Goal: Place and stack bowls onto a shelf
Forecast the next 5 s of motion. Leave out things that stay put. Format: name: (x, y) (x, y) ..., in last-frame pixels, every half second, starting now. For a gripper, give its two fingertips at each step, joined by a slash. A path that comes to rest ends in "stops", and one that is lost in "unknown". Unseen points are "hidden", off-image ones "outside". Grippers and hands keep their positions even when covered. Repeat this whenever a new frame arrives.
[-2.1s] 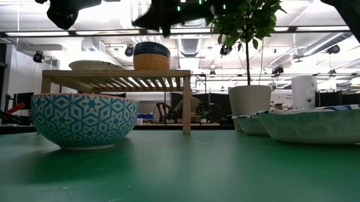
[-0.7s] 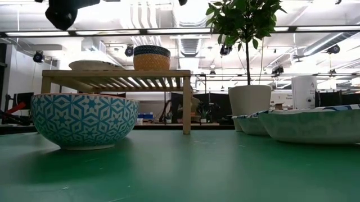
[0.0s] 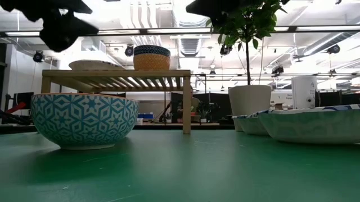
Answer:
teal patterned bowl: (85, 120) (85, 120) (85, 120) (84, 105) (82, 80) (80, 54) (123, 8) (133, 18) (145, 39) (148, 45) (150, 44)
robot's left gripper: (95, 30)/(90, 15) (91, 58)/(84, 43) (87, 92)/(82, 86) (85, 101)/(83, 99) (84, 113)/(84, 112) (93, 68)/(93, 68) (118, 15)/(118, 15) (124, 16)/(124, 16) (137, 37)/(137, 37) (140, 44)/(140, 44) (142, 43)/(143, 43)
robot's right gripper: (187, 9)/(187, 9) (198, 26)/(198, 26) (199, 29)/(199, 29) (199, 29)/(199, 29) (199, 31)/(199, 31) (203, 37)/(203, 37) (203, 37)/(203, 37) (201, 32)/(201, 32) stops

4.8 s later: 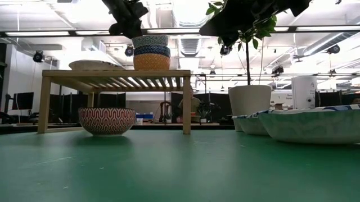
teal patterned bowl: (150, 44) (149, 46) (148, 50) (147, 50) (147, 50) (147, 50) (147, 50) (147, 50) stops
robot's left gripper: (142, 43)/(142, 43) (141, 45)/(141, 44) (139, 42)/(142, 40) (124, 37)/(124, 37) (131, 49)/(131, 49) (131, 43)/(131, 43) (128, 33)/(128, 33) (129, 39)/(129, 39) (129, 39)/(129, 39) (138, 38)/(138, 38) (139, 41)/(139, 41)
robot's right gripper: (200, 32)/(200, 32) (200, 32)/(200, 32) (200, 33)/(200, 33) (199, 36)/(199, 36) (198, 35)/(198, 35) (192, 26)/(192, 26) (169, 25)/(169, 25) (159, 40)/(159, 40) (164, 47)/(164, 47) (164, 48)/(164, 48) (162, 44)/(162, 44)

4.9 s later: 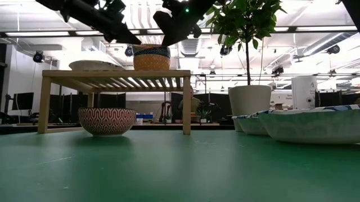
white paper bowl with blue rim: (322, 125) (322, 125) (322, 125) (322, 125) (322, 125) (322, 125) (322, 125) (320, 124) (306, 113) (252, 70) (171, 34)
white paper bowl with blue rim: (274, 125) (274, 125) (274, 125) (274, 125) (274, 125) (274, 125) (274, 125) (274, 125) (281, 123) (308, 116) (311, 124)
robot's left gripper: (139, 42)/(139, 42) (136, 38)/(136, 38) (137, 49)/(137, 49) (133, 41)/(133, 41) (121, 4)/(121, 4) outside outside outside outside outside outside
robot's right gripper: (163, 46)/(163, 46) (162, 34)/(162, 34) (163, 37)/(163, 37) (162, 31)/(162, 31) (162, 5)/(162, 5) (187, 9)/(187, 9) (244, 30)/(248, 39) (292, 109)/(290, 106) (297, 123)/(295, 121) (251, 19)/(250, 19) outside

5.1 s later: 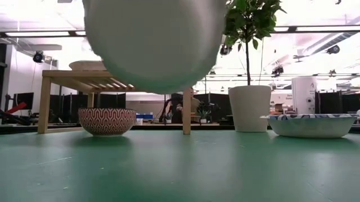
white paper bowl with blue rim: (155, 27) (154, 28) (151, 29) (134, 18) (120, 3) (107, 19) (92, 46) (89, 52) (88, 56) stops
white paper bowl with blue rim: (97, 66) (97, 66) (97, 66) (97, 66) (97, 66) (97, 66) (86, 67) stops
robot's left gripper: outside outside outside outside outside outside (92, 28)/(92, 28) (94, 30)/(96, 32) (104, 38)/(105, 38) (105, 38)/(105, 38) (100, 30)/(100, 30)

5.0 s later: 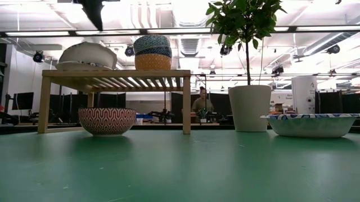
white paper bowl with blue rim: (88, 57) (88, 57) (88, 57) (88, 57) (88, 58) (89, 58) (88, 59) (86, 57) (96, 54) (105, 51) (104, 48)
white paper bowl with blue rim: (84, 67) (84, 67) (84, 67) (84, 67) (84, 67) (85, 67) (85, 67) (84, 66) (93, 65) (101, 65) (102, 65)
robot's left gripper: (100, 30)/(100, 30) (94, 32)/(96, 31) (96, 34)/(97, 34) (96, 40)/(100, 40) (98, 48)/(100, 48) (98, 48)/(99, 48) (96, 49)/(96, 49) (94, 46)/(94, 46) (111, 36)/(111, 36) (107, 37)/(107, 37) (105, 33)/(105, 33)

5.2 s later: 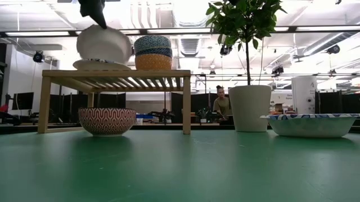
white paper bowl with blue rim: (104, 47) (101, 54) (101, 56) (101, 56) (101, 56) (102, 54) (103, 48) (102, 54) (101, 60) (101, 65) (101, 65)
robot's left gripper: (105, 27)/(105, 27) (103, 38)/(103, 38) (106, 35)/(107, 37) (102, 23)/(99, 23) (105, 50)/(104, 51) (104, 51)/(104, 51) (103, 42)/(103, 42) (103, 52)/(103, 53) (103, 52)/(102, 55) (116, 26)/(116, 18) (112, 29)/(106, 20)
robot's right gripper: outside outside outside outside outside outside/(204, 1) outside/(204, 1) outside/(204, 1) outside/(204, 1) outside outside/(198, 4)

